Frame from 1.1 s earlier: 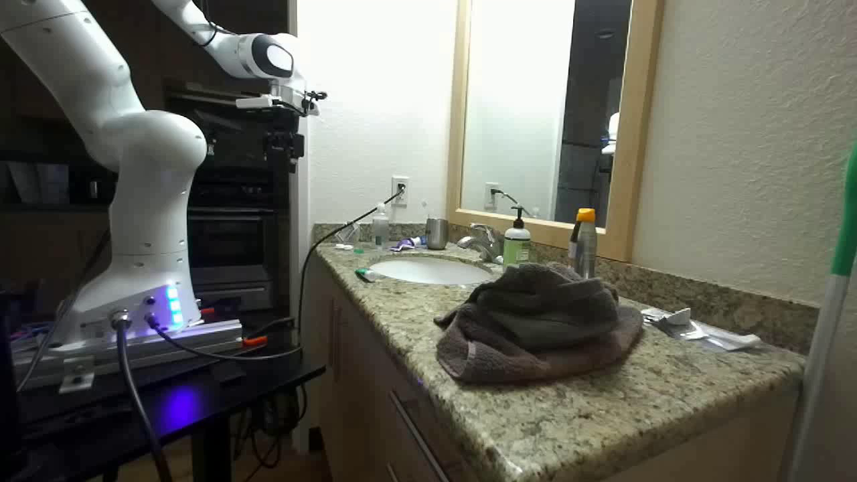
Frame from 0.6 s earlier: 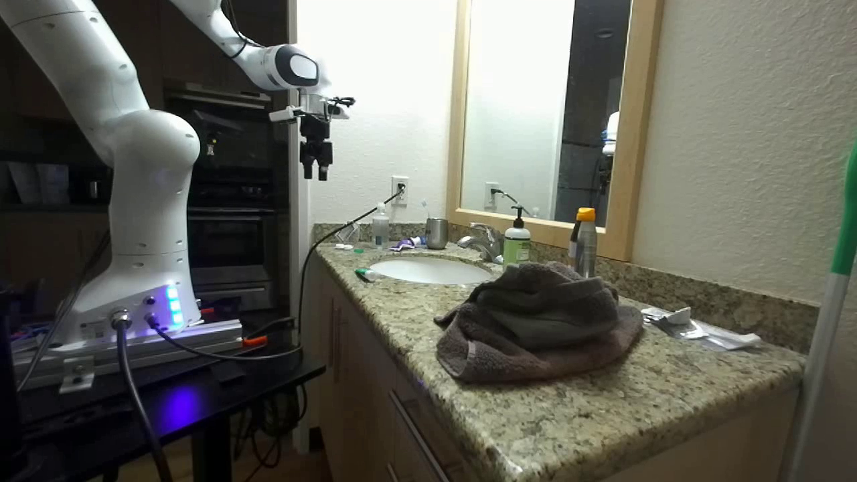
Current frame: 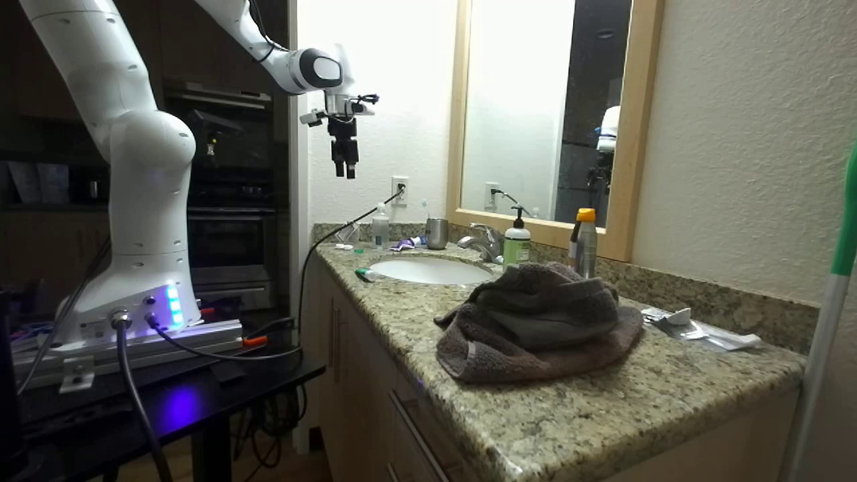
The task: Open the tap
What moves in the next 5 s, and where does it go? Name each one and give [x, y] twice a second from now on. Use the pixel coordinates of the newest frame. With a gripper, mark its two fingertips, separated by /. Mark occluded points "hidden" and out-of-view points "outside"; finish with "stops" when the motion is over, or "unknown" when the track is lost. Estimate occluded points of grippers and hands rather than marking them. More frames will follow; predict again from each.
gripper: [352, 178]/[341, 177] [392, 192]/[379, 192] [403, 195]/[390, 196] [438, 217]/[431, 218] [442, 221]/[432, 219] [453, 229]/[439, 226] [459, 231]/[447, 227] [473, 228]/[465, 224] [473, 235]/[465, 231] [478, 238]/[471, 234] [476, 239]/[473, 237]

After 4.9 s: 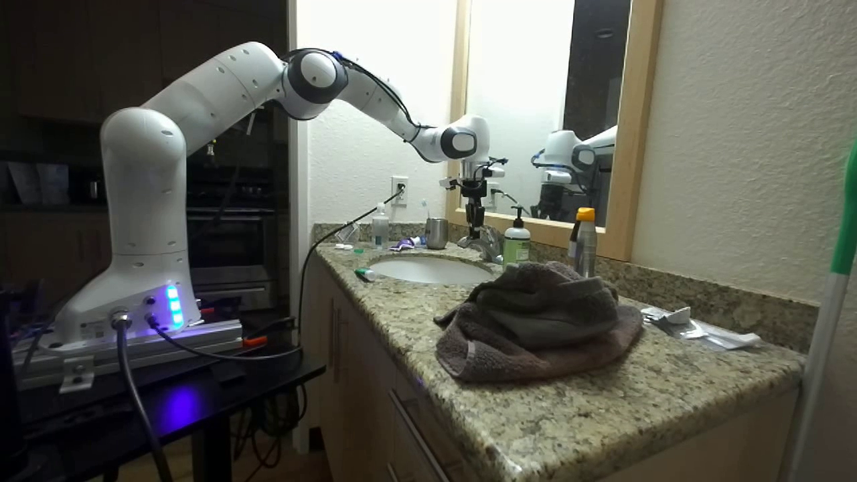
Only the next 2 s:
gripper: [476, 239]/[472, 237] [477, 237]/[474, 235] [481, 227]/[479, 225] [478, 205]/[476, 202] [459, 149]/[453, 142]

